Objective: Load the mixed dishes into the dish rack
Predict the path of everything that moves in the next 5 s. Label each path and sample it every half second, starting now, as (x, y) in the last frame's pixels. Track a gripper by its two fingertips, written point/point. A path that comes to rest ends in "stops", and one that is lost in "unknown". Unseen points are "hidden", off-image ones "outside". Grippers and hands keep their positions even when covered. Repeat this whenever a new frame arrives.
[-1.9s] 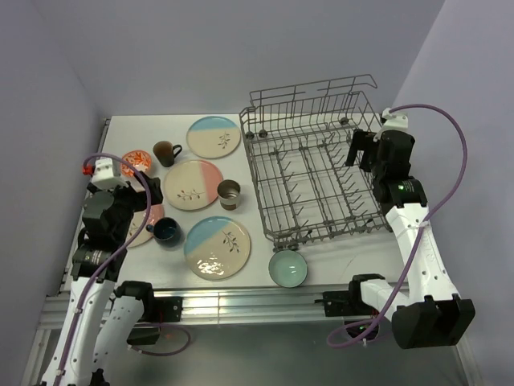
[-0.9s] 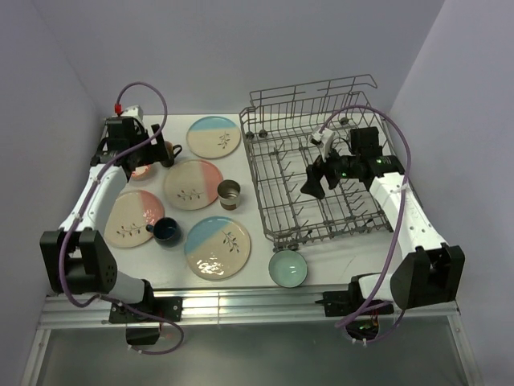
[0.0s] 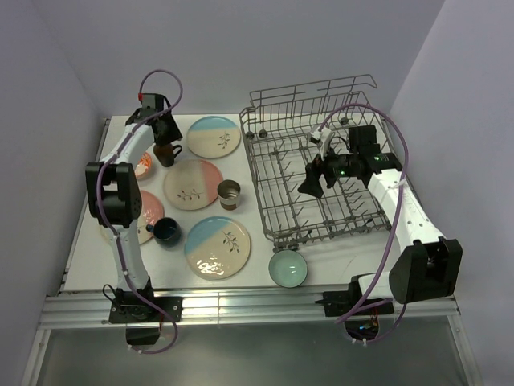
dark brown mug: (165, 154) (165, 154) (165, 150) (165, 129) (222, 129) (243, 134) (251, 138) (252, 136) (254, 134) (260, 131) (283, 123)
robot's left gripper: (170, 143)/(180, 139) (169, 149)/(177, 145) (170, 145)/(172, 144) (166, 131)/(167, 130) (222, 121)/(223, 121) (248, 133)/(249, 133) (253, 138)/(254, 139) (253, 136)/(254, 137) (255, 136)/(255, 137) (257, 135)/(263, 139) (251, 138)/(262, 144)
robot's right gripper: (298, 189)/(309, 171) (297, 190)/(308, 173) (297, 190)/(308, 173) (297, 193)/(306, 175) (276, 145)/(285, 144) (255, 143)/(259, 157) (253, 144)/(255, 154) (249, 149)/(250, 156) (250, 149)/(250, 150) (256, 146)/(256, 148) (278, 136)/(278, 138)

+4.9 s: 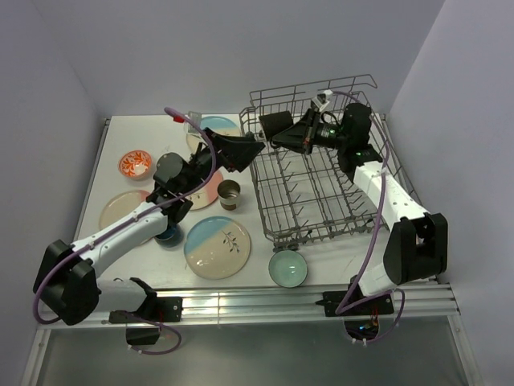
dark brown mug: (276, 125) (308, 112) (321, 106) (331, 112) (335, 116) (334, 119) (333, 119) (335, 118) stops
robot's left gripper: (254, 138)/(263, 143) (203, 144)/(226, 149) (179, 183)/(203, 183) (175, 188)/(200, 186) (178, 188)/(205, 186) (179, 189)/(206, 187) (182, 189)/(209, 188) (183, 189)/(210, 188) (182, 189)/(208, 187) (189, 194)/(212, 187) (209, 196)/(223, 188)
robot's right gripper: (273, 138)/(273, 140) (322, 108)/(325, 108) (326, 122)/(328, 120) (337, 118)/(338, 116) (345, 122)/(346, 119) (342, 124)/(343, 122) (342, 124)/(343, 121) (346, 121)/(349, 115) (345, 121)/(352, 111) (341, 110)/(351, 97) (293, 159)/(298, 146)

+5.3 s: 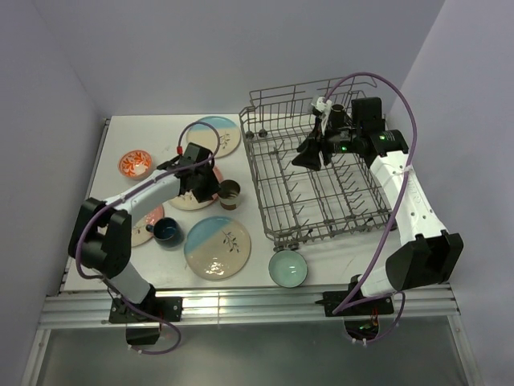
cream cup with brown band: (229, 195) (230, 192) (215, 171) (225, 167) (228, 166) (230, 169) (258, 123) (306, 115) (313, 111) (313, 117) (314, 118)
robot's left gripper: (213, 197)/(222, 193) (220, 194)/(220, 194) (206, 173)/(206, 173) (218, 167)/(218, 167) (220, 168)/(220, 168) (219, 168)/(221, 167) (185, 169)/(200, 166) (166, 197)/(185, 191) (166, 206)/(185, 199) stops
robot's right gripper: (292, 162)/(297, 150) (290, 163)/(294, 152) (264, 148)/(267, 144) (244, 141)/(244, 152) (227, 159)/(227, 168) (228, 164)/(228, 171) (253, 118)/(264, 114) (298, 118)/(315, 109) (308, 113)/(325, 102) (309, 121)/(325, 111) (310, 126)/(326, 115)

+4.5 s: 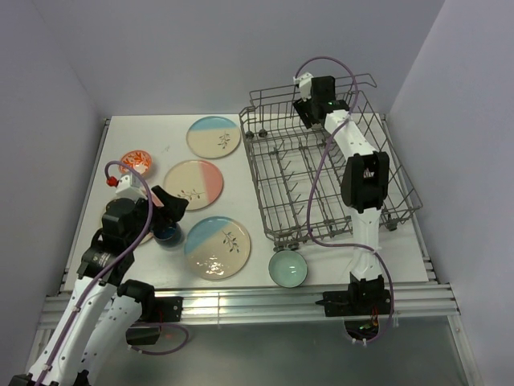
robot's right gripper: (309, 121)/(325, 111) (310, 126)/(326, 115) (310, 125)/(326, 115) (307, 126)/(327, 114) (308, 122)/(329, 111) (310, 119)/(331, 109) (313, 129)/(329, 120) (310, 126)/(326, 119) (307, 123)/(322, 118) (306, 126)/(321, 122) (309, 128)/(330, 122)

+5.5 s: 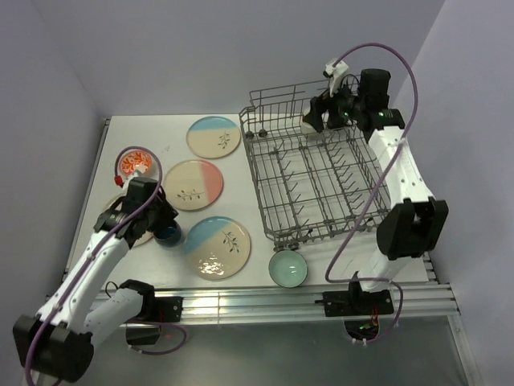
blue mug: (166, 232) (167, 232) (168, 233) (170, 235) (168, 232) (168, 213) (181, 186) (204, 161) (211, 141) (215, 139) (218, 138)
robot's left gripper: (168, 218)/(176, 212) (173, 231)/(182, 226) (175, 233)/(189, 228) (180, 234)/(185, 233) (183, 232)/(185, 231) (177, 207)/(178, 206) (189, 177)/(190, 175) (208, 149)/(207, 147) (212, 127)/(210, 126) stops
robot's right gripper: (303, 119)/(321, 102) (275, 162)/(284, 142) (275, 166)/(282, 145) (275, 168)/(281, 148) (275, 173)/(281, 152) (273, 180)/(276, 158) (267, 186)/(268, 162) (243, 184)/(241, 159) (230, 168)/(230, 144) (216, 165)/(215, 145) (213, 157)/(212, 151)

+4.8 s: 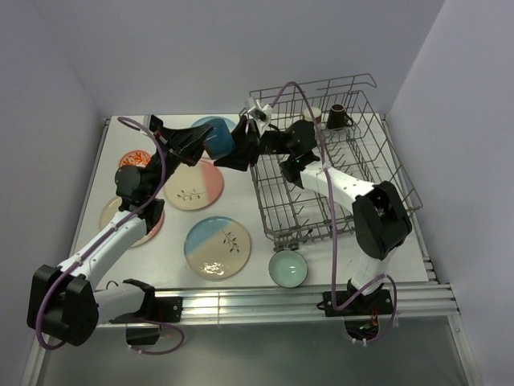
blue mug: (218, 138) (218, 138) (218, 137) (232, 123) (270, 101) (279, 121) (277, 125) (276, 127) stops
robot's left gripper: (212, 127)/(211, 126) (209, 129)/(208, 128) (216, 139)/(202, 129) (201, 147)/(191, 135) (186, 172)/(191, 163) (180, 193)/(188, 184) (180, 197)/(190, 188) (182, 198)/(192, 189) (183, 198)/(193, 188) (183, 199)/(192, 189) (180, 200)/(190, 191)
robot's right gripper: (213, 163)/(211, 151) (213, 158)/(212, 153) (217, 158)/(216, 155) (232, 145)/(233, 142) (287, 109)/(289, 106) (294, 132)/(295, 129) (292, 132)/(293, 129) (291, 133)/(292, 130) (290, 135)/(291, 129) (288, 135)/(291, 124) (288, 131)/(293, 119)

